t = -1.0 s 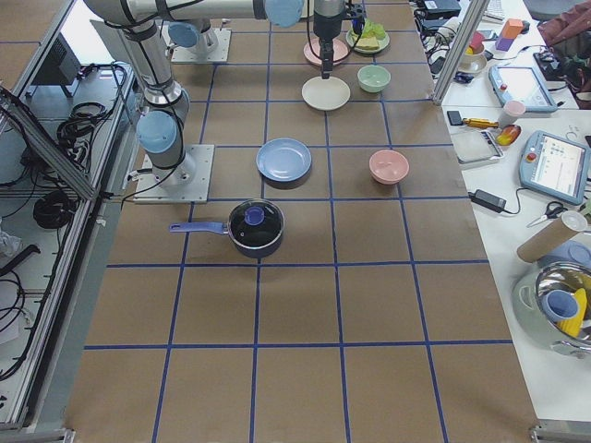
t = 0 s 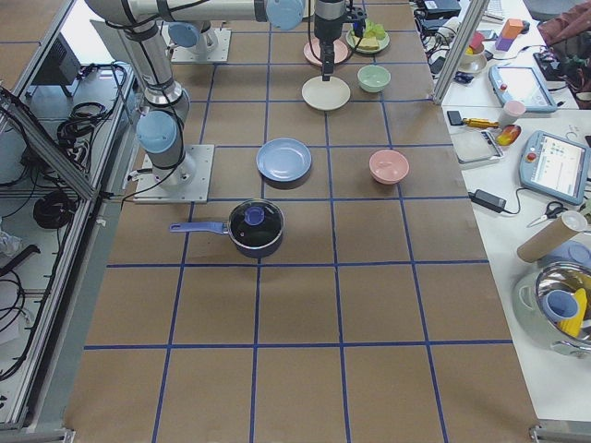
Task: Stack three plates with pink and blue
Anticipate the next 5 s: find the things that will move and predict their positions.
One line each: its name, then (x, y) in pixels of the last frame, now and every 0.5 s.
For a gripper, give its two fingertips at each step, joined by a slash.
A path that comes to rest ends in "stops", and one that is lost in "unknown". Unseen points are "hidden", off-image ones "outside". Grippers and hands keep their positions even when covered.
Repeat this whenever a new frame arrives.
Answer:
blue plate: (284, 160) (284, 160) (284, 160) (284, 160) (284, 160) (284, 159) (284, 159) (284, 159) (290, 157) (299, 155) (307, 152)
pink plate: (325, 52) (325, 52) (325, 52) (325, 52) (325, 52) (325, 52) (325, 53) (324, 53) (325, 63) (326, 76) (326, 85)
left gripper: (326, 80)/(327, 76) (324, 97)/(325, 92) (314, 135)/(315, 130) (303, 169)/(304, 164) (292, 180)/(293, 174) (287, 184)/(288, 178) (288, 183)/(288, 179) (288, 182)/(288, 179) (294, 180)/(294, 177) (301, 177)/(301, 175) (310, 174)/(310, 171)
right gripper: outside outside outside outside (317, 49)/(318, 44) (318, 52)/(319, 48) (321, 58)/(321, 55) (323, 64)/(324, 61) (325, 75)/(325, 72) (327, 87)/(327, 84) (329, 93)/(329, 90)

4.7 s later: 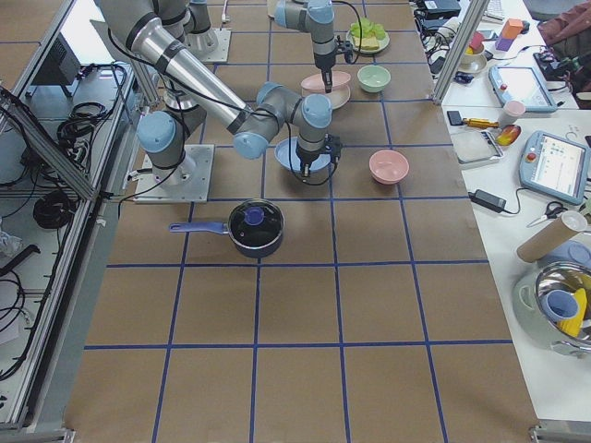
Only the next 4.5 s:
blue plate: (303, 154) (312, 149) (318, 135) (324, 113) (328, 96) (327, 90) stops
left gripper: (305, 176)/(305, 174) (314, 172)/(314, 170) (319, 155)/(319, 153) (322, 130)/(322, 127) (322, 110)/(323, 108) (320, 102)/(321, 99) (323, 102)/(323, 98) (325, 101)/(325, 97) (328, 100)/(328, 95) (333, 95)/(334, 91)

